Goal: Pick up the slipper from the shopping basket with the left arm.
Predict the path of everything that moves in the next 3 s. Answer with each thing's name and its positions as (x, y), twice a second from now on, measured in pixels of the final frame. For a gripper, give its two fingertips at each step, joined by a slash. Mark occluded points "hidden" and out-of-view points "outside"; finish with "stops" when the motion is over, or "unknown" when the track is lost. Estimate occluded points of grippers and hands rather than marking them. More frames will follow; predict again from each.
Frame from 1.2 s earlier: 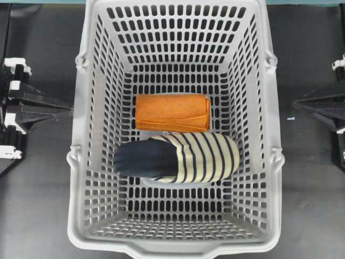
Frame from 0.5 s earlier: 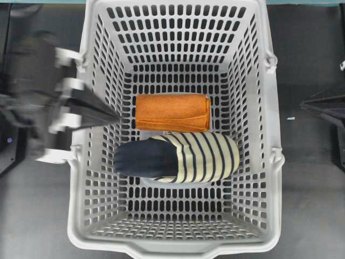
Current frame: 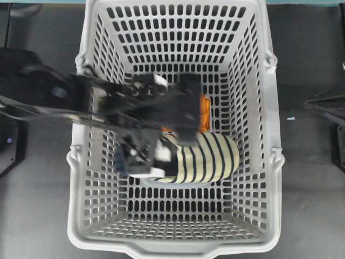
striped slipper with navy insole: (176, 158) (176, 158) (176, 158) (176, 153) (175, 146) stops
left gripper: (163, 114)/(155, 158) (170, 122)/(165, 166) (177, 130)/(174, 173) (180, 128)/(177, 171) (181, 120)/(177, 164) stops
right gripper: (305, 101)/(305, 105) (305, 102)/(305, 105) (306, 102)/(306, 106) (310, 102)/(310, 105) (314, 100)/(314, 104) stops

